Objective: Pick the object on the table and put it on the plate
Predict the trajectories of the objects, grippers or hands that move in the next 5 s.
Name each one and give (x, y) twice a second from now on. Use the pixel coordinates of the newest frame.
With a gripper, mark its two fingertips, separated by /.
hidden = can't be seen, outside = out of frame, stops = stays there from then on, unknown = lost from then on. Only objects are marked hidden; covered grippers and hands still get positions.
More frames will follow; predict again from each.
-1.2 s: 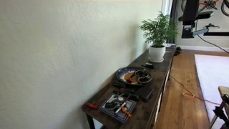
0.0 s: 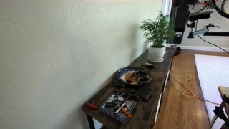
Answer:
gripper: (179, 39)/(177, 43) (163, 51)/(160, 58) (156, 56)/(153, 64) (156, 58)/(153, 66) (151, 68)/(147, 77) (144, 74)/(140, 83) (142, 74)/(139, 83) (140, 80)/(136, 89) (137, 86)/(133, 96) (136, 90)/(132, 100) (134, 94)/(131, 99)

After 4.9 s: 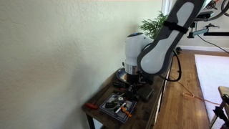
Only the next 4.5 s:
small black cylindrical device: (133, 96) (133, 96) (132, 95) (132, 88) (134, 80) (135, 76) (133, 75) (129, 75) (125, 75) (123, 75)
gripper: (134, 93)/(131, 100) (133, 94)/(131, 98) (132, 93)/(130, 96) (133, 86)/(131, 89) (135, 76)/(133, 79) (136, 72)/(135, 75) (134, 73)/(132, 76) (130, 74)/(128, 77) (128, 73)/(125, 77) (129, 73)/(124, 81)

